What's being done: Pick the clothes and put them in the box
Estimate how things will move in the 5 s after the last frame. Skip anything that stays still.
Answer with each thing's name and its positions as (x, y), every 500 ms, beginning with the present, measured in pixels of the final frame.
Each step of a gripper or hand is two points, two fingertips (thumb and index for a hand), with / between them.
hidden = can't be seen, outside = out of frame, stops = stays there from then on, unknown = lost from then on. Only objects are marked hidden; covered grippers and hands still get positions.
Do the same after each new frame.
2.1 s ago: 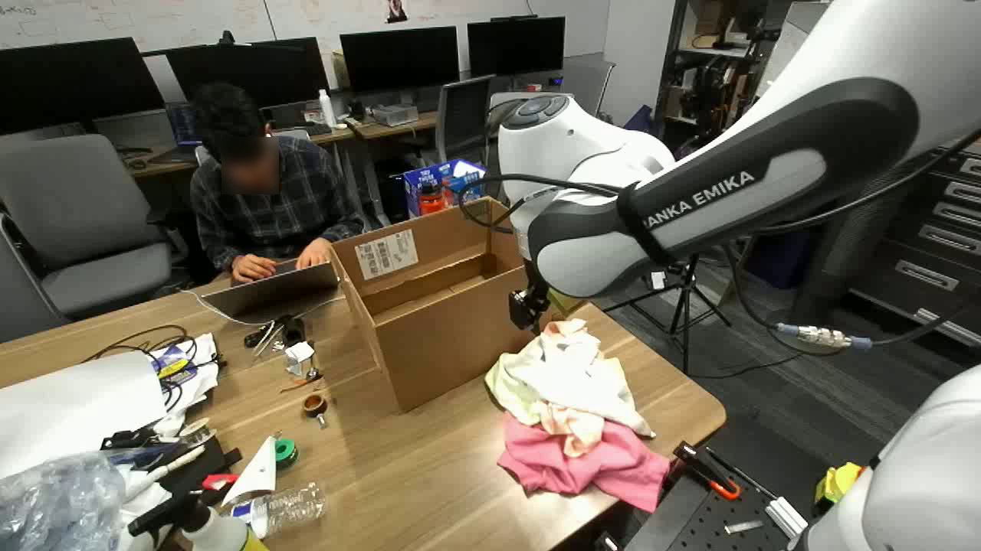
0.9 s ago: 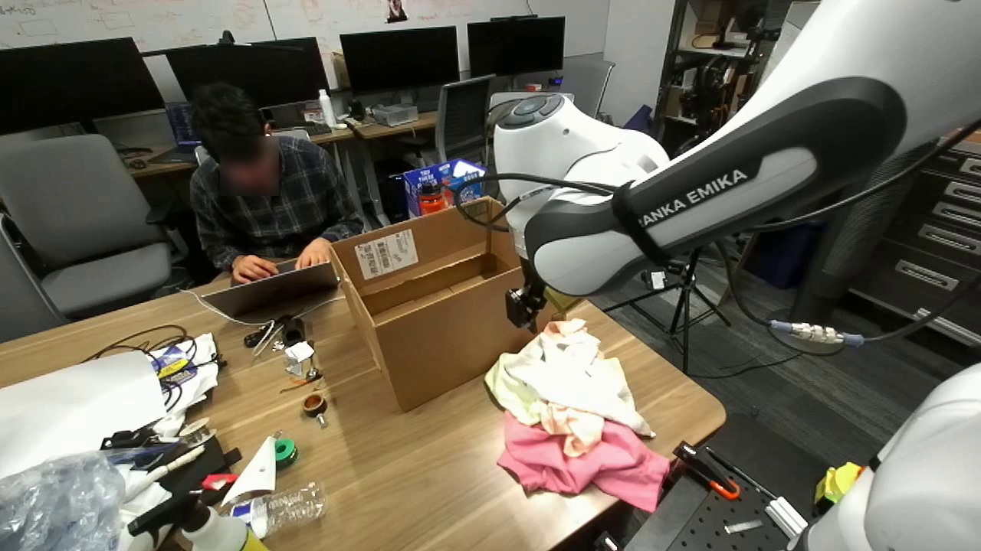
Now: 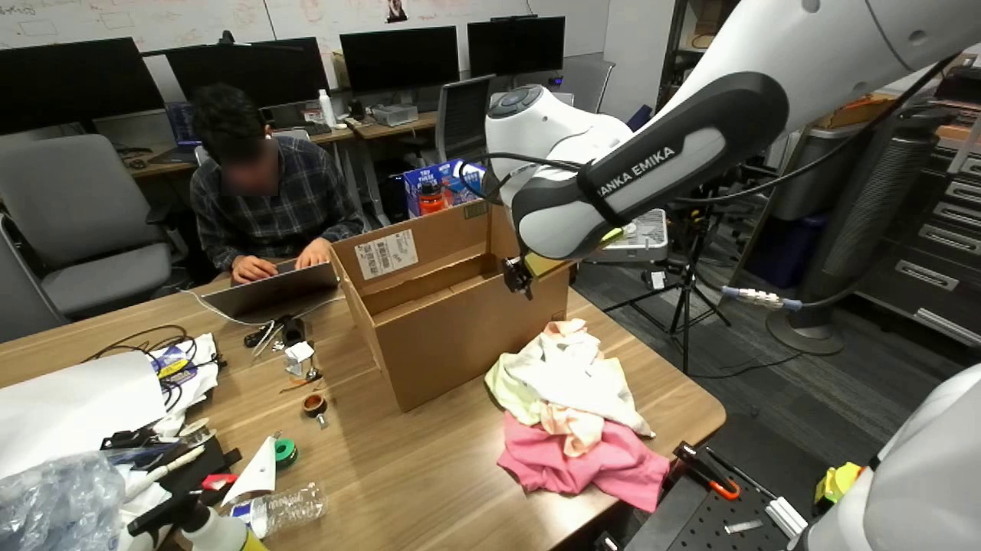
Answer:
gripper: (572, 272)/(531, 295) (581, 278)/(544, 303) (591, 274)/(560, 299) (601, 277)/(573, 300) (599, 286)/(572, 310) (594, 302)/(569, 327) (578, 329)/(551, 352) (574, 340)/(546, 363) (576, 344)/(547, 365) (580, 349)/(551, 369) (575, 357)/(562, 366)

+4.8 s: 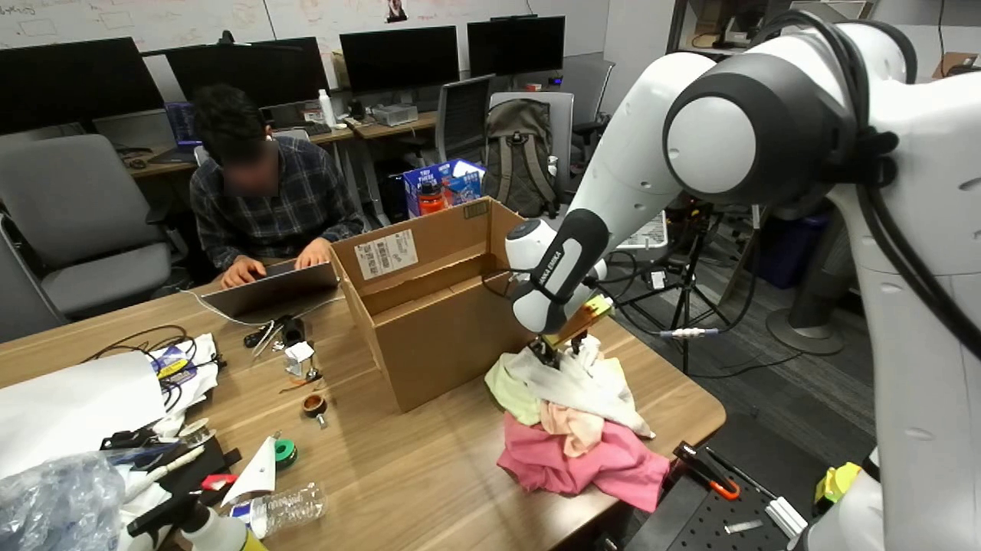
white towel: (575, 378) (575, 378) (569, 375) (547, 355) (518, 336) (476, 315) (425, 302) (404, 280) (396, 261) (412, 242) (423, 231)
hand on the left: (253, 271)/(264, 274) (253, 271)/(264, 274) (253, 271)/(264, 274) (253, 271)/(264, 274) (253, 271)/(264, 274) (253, 271)/(264, 274) (253, 271)/(264, 274) (254, 271)/(265, 273) (262, 262)/(260, 270) (269, 261)/(278, 269) (272, 264)/(287, 268)
gripper: (578, 354)/(558, 368) (568, 359)/(566, 360) (553, 341)/(550, 342) (529, 310)/(526, 311) (507, 292)/(504, 293) (471, 265)/(468, 266) (425, 245)/(421, 245) (403, 222)/(398, 221) (394, 204)/(391, 203) (411, 186)/(408, 185) (425, 178)/(422, 177)

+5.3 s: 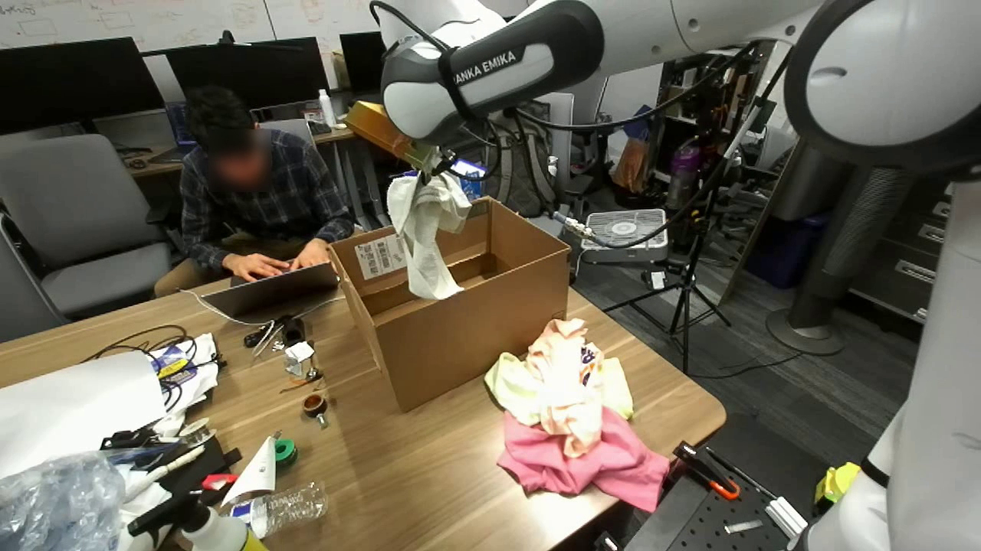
gripper: (427, 180)/(424, 179) (434, 192)/(418, 184) (468, 218)/(427, 210) (512, 240)/(469, 240) (541, 261)/(498, 264) (554, 280)/(512, 290) (559, 296)/(522, 311) (566, 300)/(530, 316) (576, 309)/(540, 323) (587, 318)/(552, 330) (590, 326)/(558, 342)

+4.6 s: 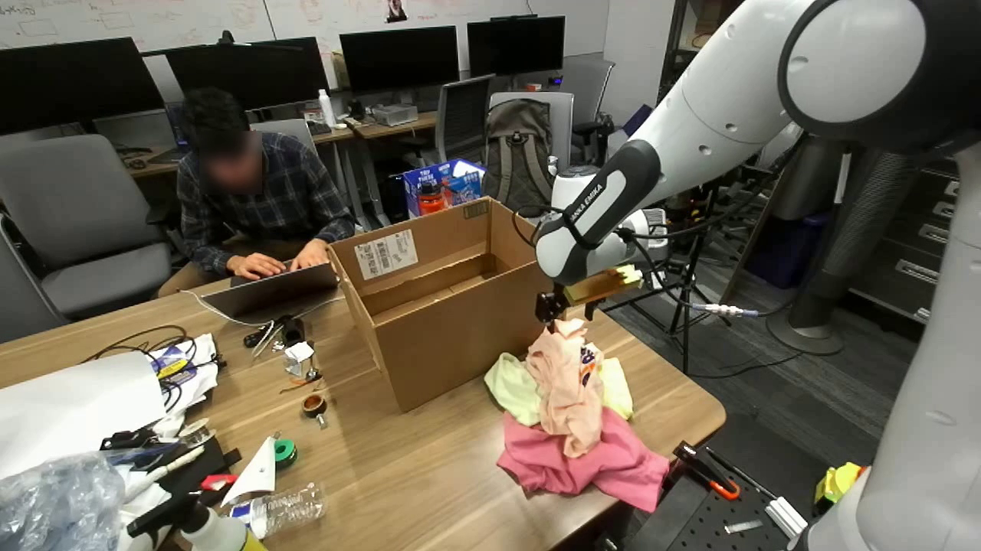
peach printed shirt: (567, 386) (567, 386) (567, 386) (567, 386) (567, 386) (567, 386) (567, 386) (567, 386) (563, 381) (543, 363) (519, 345)
gripper: (587, 319)/(553, 331) (591, 328)/(559, 345) (592, 336)/(564, 358) (583, 350)/(556, 374) (583, 356)/(553, 377) (585, 352)/(555, 371) (579, 356)/(558, 370) (567, 358)/(564, 361) (550, 339)/(548, 340) (527, 308)/(525, 309) (502, 282)/(499, 283)

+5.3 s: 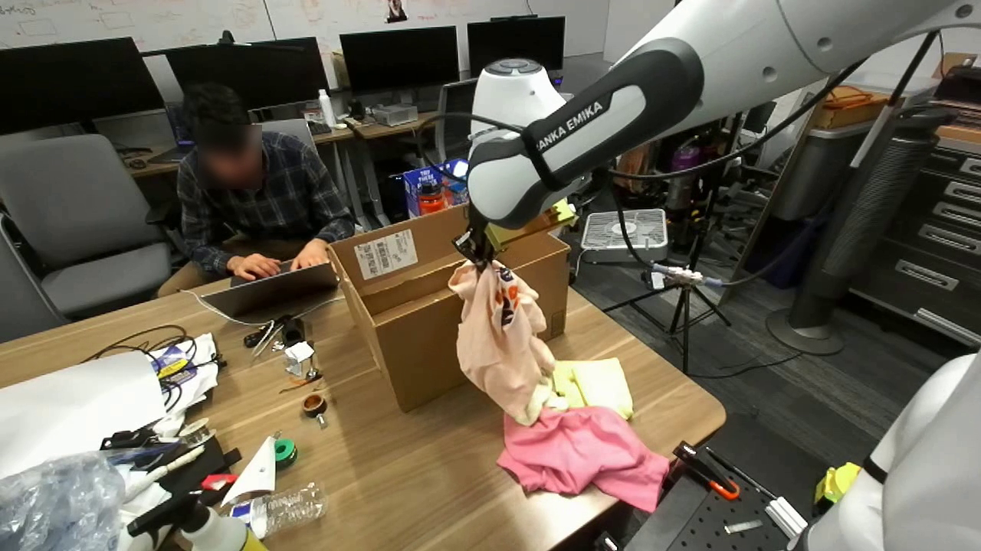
peach printed shirt: (501, 335) (471, 331) (415, 315) (388, 292) (372, 268) (357, 247) (346, 227) (351, 209) (361, 203) (380, 228) (400, 253)
hand on the left: (270, 265)/(280, 269) (270, 265)/(280, 269) (266, 265)/(276, 268) (267, 265)/(277, 269) (266, 266)/(275, 270) (247, 271)/(249, 278) (228, 265)/(223, 273) (213, 187)/(209, 182) (209, 144)/(208, 132) (234, 194)/(239, 190) (258, 245)/(270, 248)
hand on the right: (297, 259)/(291, 268) (297, 259)/(291, 268) (297, 259)/(291, 268) (297, 259)/(291, 268) (295, 248)/(289, 256) (274, 169)/(270, 165) (255, 106)/(252, 92) (249, 145)/(242, 140) (249, 181)/(239, 183) (262, 212)/(254, 217) (275, 243)/(270, 250)
gripper: (486, 269)/(484, 270) (464, 261)/(462, 262) (416, 239)/(412, 240) (385, 211)/(381, 210) (362, 184)/(358, 184) (343, 163)/(339, 162) (330, 137)/(326, 136) (328, 119)/(323, 117) (353, 105)/(349, 103) (367, 100)/(364, 98) (385, 97)/(379, 94)

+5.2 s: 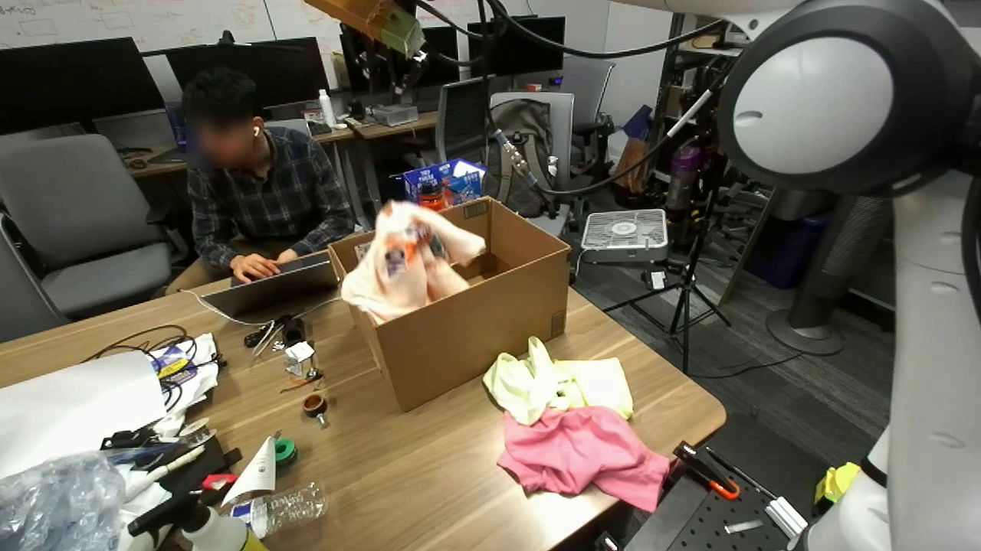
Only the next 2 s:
gripper: (396, 100)/(378, 91) (415, 108)/(372, 88) (432, 124)/(383, 110) (480, 134)/(431, 127) (548, 157)/(498, 159)

